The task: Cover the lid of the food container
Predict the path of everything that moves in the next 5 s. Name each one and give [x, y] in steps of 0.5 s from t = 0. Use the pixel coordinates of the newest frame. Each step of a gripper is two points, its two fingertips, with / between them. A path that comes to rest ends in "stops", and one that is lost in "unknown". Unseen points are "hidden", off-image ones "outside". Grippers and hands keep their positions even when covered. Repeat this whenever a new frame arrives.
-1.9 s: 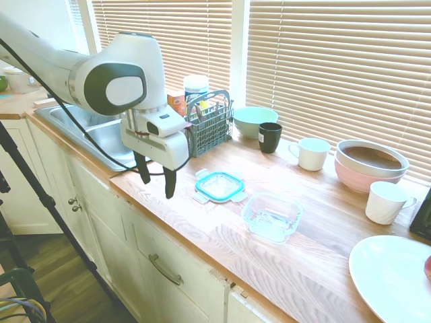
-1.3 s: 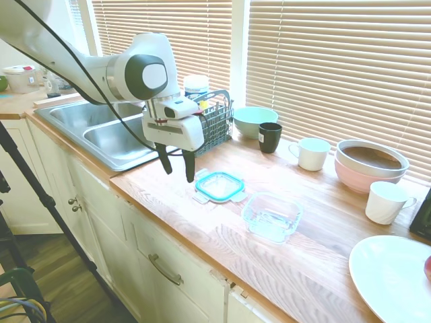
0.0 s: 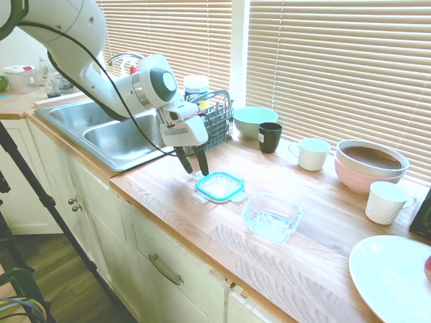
clear lid with teal rim: [220, 186] [222, 188] [225, 190] [227, 191] [228, 192] [230, 192] [232, 191] [225, 183] [210, 168] [200, 158] [200, 154]
gripper: [205, 169]/[191, 168] [215, 173]/[202, 172] [218, 173]/[205, 175] [220, 172]/[207, 176] [220, 173]/[208, 178] [219, 178]/[211, 181] [220, 182]/[217, 183] [210, 168]/[210, 168] [197, 145]/[197, 145] [196, 135]/[196, 135] [195, 130]/[195, 130]

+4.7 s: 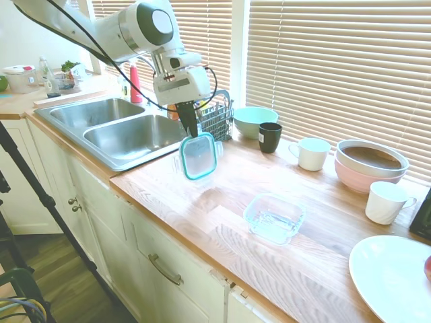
clear lid with teal rim: [199, 156] [201, 153] [211, 155] [216, 159] [225, 165] [237, 169] [244, 174] [247, 173] [248, 172] [253, 171] [258, 174]
gripper: [195, 132]/[195, 132] [199, 128]/[199, 128] [211, 130]/[211, 130] [214, 132]/[214, 132] [223, 138]/[223, 138] [239, 142]/[239, 142] [246, 147]/[246, 147] [248, 148]/[248, 148] [250, 149]/[250, 149] [255, 144]/[255, 144] [263, 150]/[263, 150]

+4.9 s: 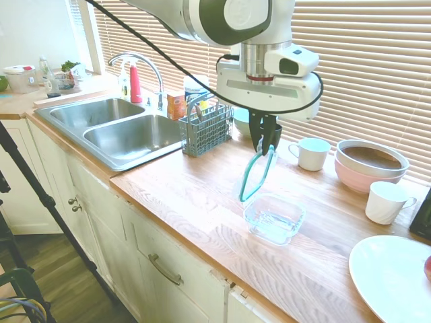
clear lid with teal rim: [257, 173] [267, 180] [292, 191] [272, 172] [254, 162] [248, 169] [251, 176] [254, 181] [259, 185] [268, 191] [278, 199]
gripper: [262, 149]/[262, 149] [276, 158]/[276, 158] [293, 168]/[293, 168] [282, 141]/[282, 141] [256, 137]/[256, 137] [248, 140]/[248, 140] [251, 151]/[251, 151] [259, 157]/[259, 157] [266, 166]/[266, 166] [280, 175]/[280, 175] [303, 191]/[303, 191]

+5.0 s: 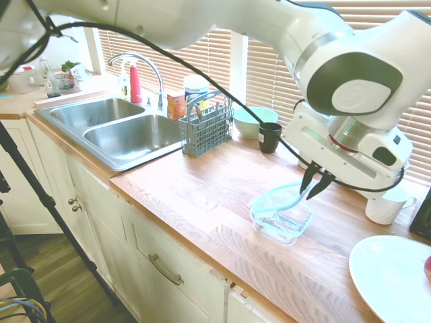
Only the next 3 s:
clear lid with teal rim: [278, 199] [278, 202] [275, 201] [272, 199] [267, 196] stops
clear glass food container: [281, 219] [277, 214] [274, 210] [272, 207] [269, 204] stops
gripper: [303, 191]/[303, 191] [307, 206]/[307, 206] [304, 209]/[304, 209] [299, 208]/[299, 208] [294, 207]/[294, 207] [297, 211]/[285, 201] [302, 191]/[278, 176]

